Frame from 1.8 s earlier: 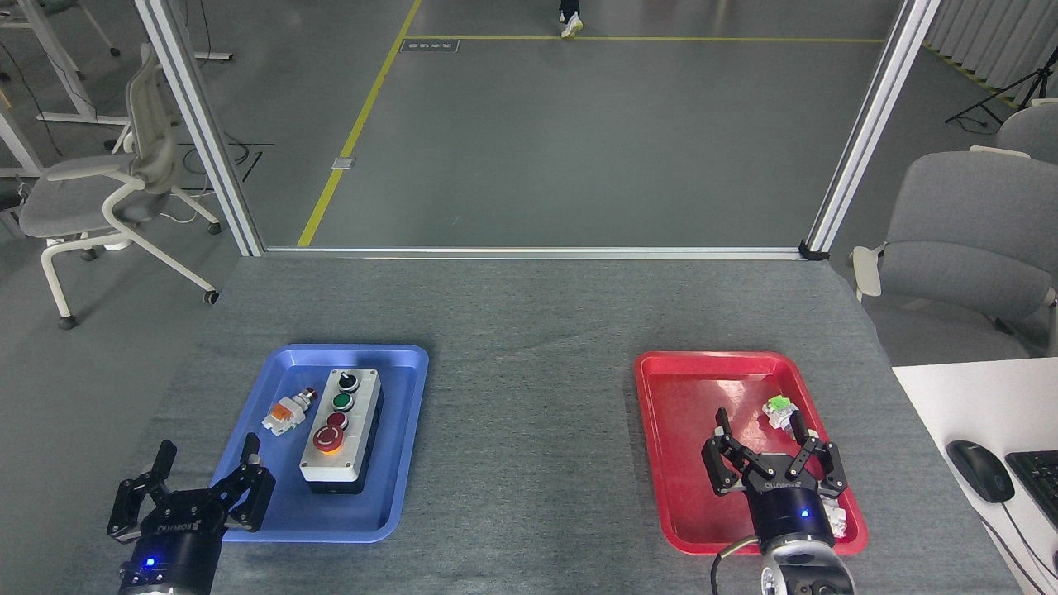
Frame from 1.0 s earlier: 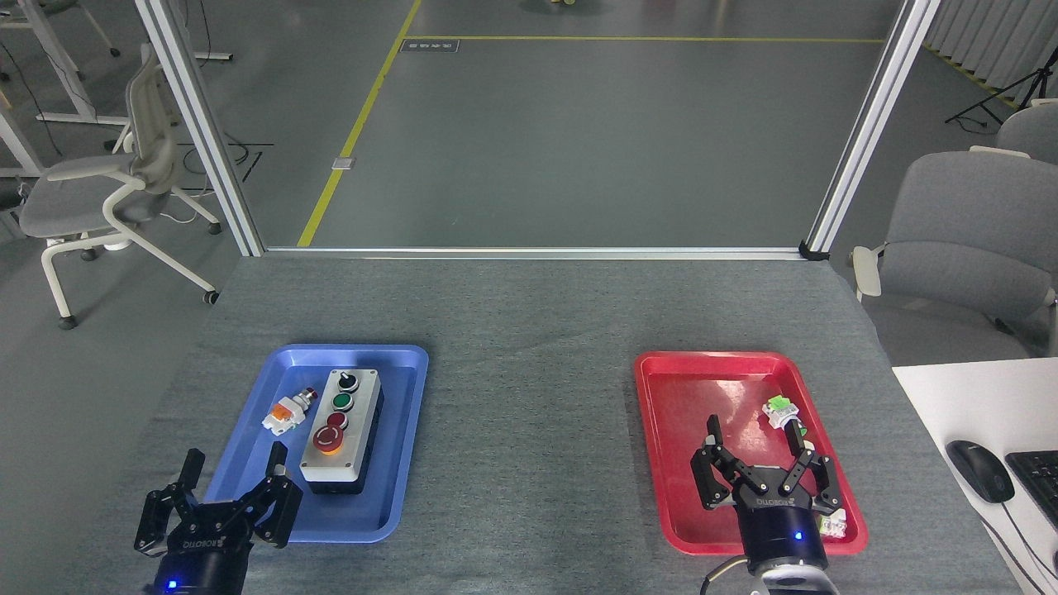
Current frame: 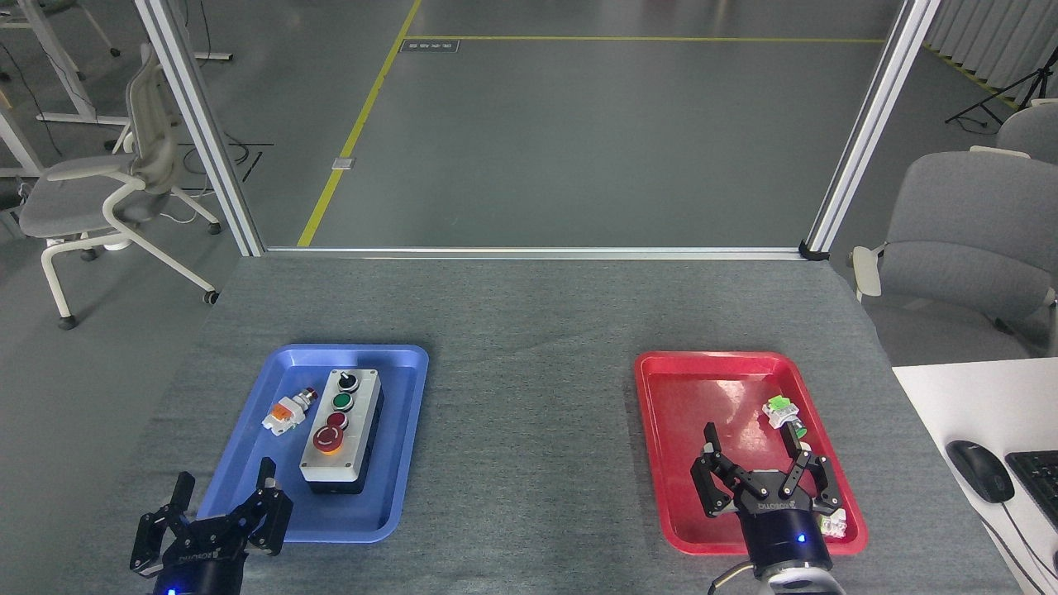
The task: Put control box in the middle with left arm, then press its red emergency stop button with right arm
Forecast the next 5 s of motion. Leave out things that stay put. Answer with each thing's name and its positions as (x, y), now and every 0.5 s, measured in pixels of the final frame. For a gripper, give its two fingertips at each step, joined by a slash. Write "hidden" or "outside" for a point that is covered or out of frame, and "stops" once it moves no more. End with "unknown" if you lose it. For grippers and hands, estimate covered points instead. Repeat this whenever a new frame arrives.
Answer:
robot's left gripper: (185, 474)/(260, 459) (166, 457)/(242, 435) (163, 447)/(239, 424) (162, 442)/(238, 419) (162, 435)/(239, 413) (168, 428)/(243, 406) (176, 432)/(250, 408) (254, 462)/(330, 446) (290, 490)/(362, 477) (295, 477)/(364, 467) (298, 465)/(366, 456)
robot's right gripper: (780, 425)/(711, 426) (792, 431)/(723, 430) (785, 434)/(718, 431) (781, 434)/(714, 431) (785, 430)/(717, 426) (782, 427)/(715, 423) (779, 429)/(712, 424) (781, 430)/(712, 425) (785, 457)/(717, 448) (762, 446)/(695, 445) (758, 438)/(691, 438)

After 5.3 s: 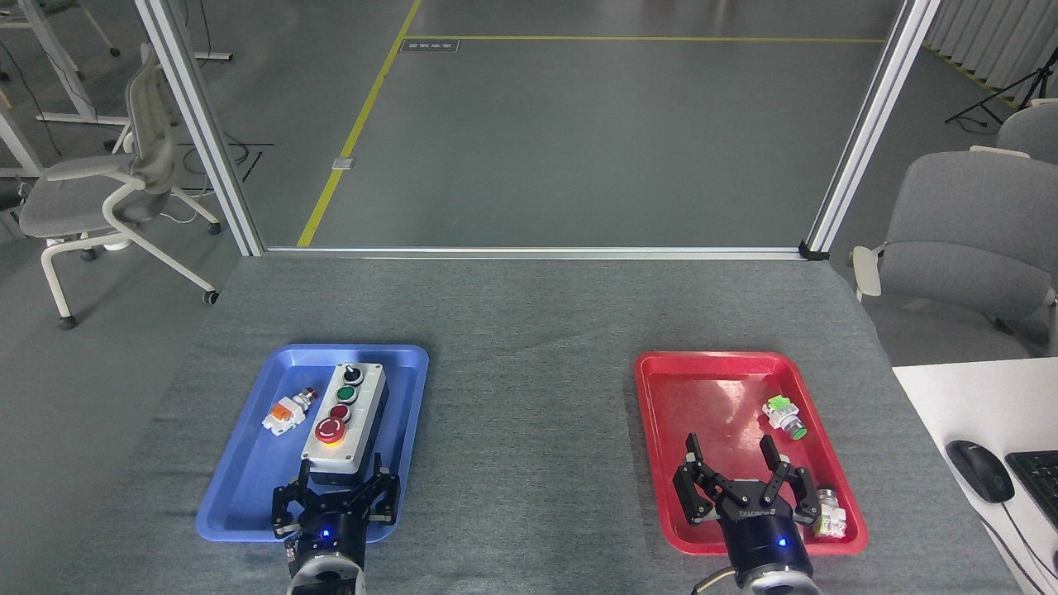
grey control box with buttons: (346, 423) (348, 413) (347, 407) (348, 403) (353, 401) (359, 399) (364, 398) (366, 396) (368, 388) (371, 350) (470, 369)
robot's left gripper: (304, 464)/(370, 456) (301, 452)/(366, 446) (287, 440)/(351, 433) (292, 428)/(356, 420) (305, 415)/(368, 408) (324, 432)/(385, 428) (327, 426)/(387, 423) (346, 414)/(373, 413) (361, 405)/(361, 405) (342, 364)/(342, 364) (476, 383)/(476, 383)

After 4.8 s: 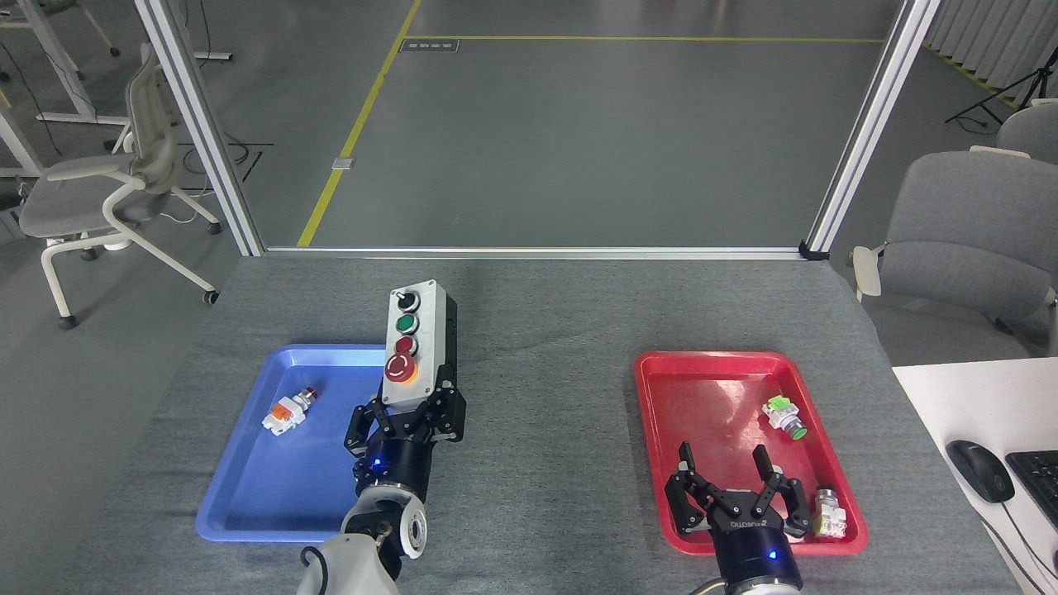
grey control box with buttons: (420, 347) (546, 403) (555, 424) (557, 431) (557, 438) (557, 446) stops
robot's left gripper: (420, 370)/(420, 370) (535, 421)/(535, 421) (545, 441)/(548, 442) (527, 444)/(563, 454) (515, 446)/(574, 463) (512, 486)/(573, 501) (420, 507)/(485, 516) (269, 457)/(340, 447) (247, 438)/(318, 423) (224, 435)/(297, 416) (204, 433)/(277, 412)
robot's right gripper: (752, 447)/(686, 446) (742, 449)/(676, 449) (742, 448)/(675, 448) (743, 448)/(676, 448) (743, 448)/(676, 448) (721, 445)/(678, 445) (647, 436)/(647, 436) (565, 428)/(565, 428) (549, 454)/(549, 454) (568, 434)/(565, 435) (723, 436)/(659, 440)

